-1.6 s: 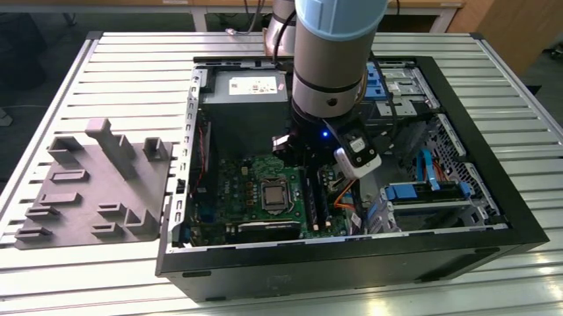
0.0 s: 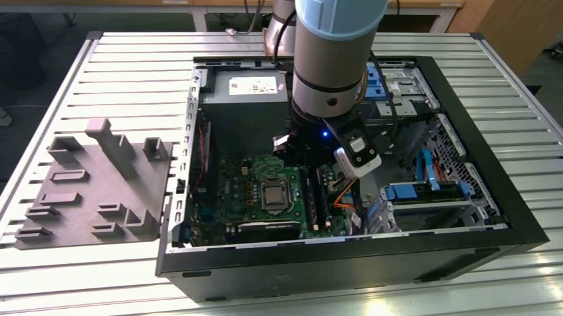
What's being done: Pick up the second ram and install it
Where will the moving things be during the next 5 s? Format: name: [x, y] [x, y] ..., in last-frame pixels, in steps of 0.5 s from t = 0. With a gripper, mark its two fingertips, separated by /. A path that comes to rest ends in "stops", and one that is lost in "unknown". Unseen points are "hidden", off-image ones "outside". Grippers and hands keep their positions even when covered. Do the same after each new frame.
gripper: [310, 172]/[310, 172] [310, 172]/[310, 172] [310, 171]/[310, 171] [310, 169]/[309, 169] [309, 168]/[309, 168] [309, 167]/[309, 167] [309, 166]/[308, 166] [309, 165]/[308, 165] [308, 165]/[308, 165] stops

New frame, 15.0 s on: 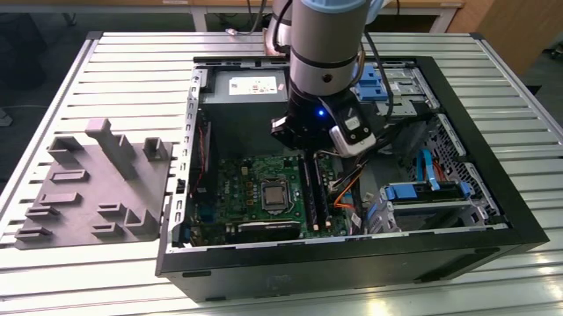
gripper: [308, 157]/[308, 157] [309, 159]/[308, 159] [309, 160]/[308, 160] [309, 161]/[309, 161] [309, 163]/[309, 163] [309, 163]/[309, 163] [310, 164]/[309, 164] [310, 166]/[310, 166] stops

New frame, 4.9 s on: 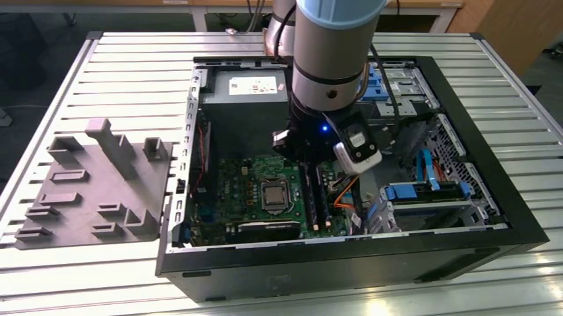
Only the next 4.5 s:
gripper: [310, 169]/[310, 169] [311, 170]/[310, 170] [311, 171]/[311, 171] [311, 172]/[311, 172] [312, 173]/[311, 173] [312, 174]/[312, 174] [312, 176]/[312, 176] [313, 179]/[312, 179] stops

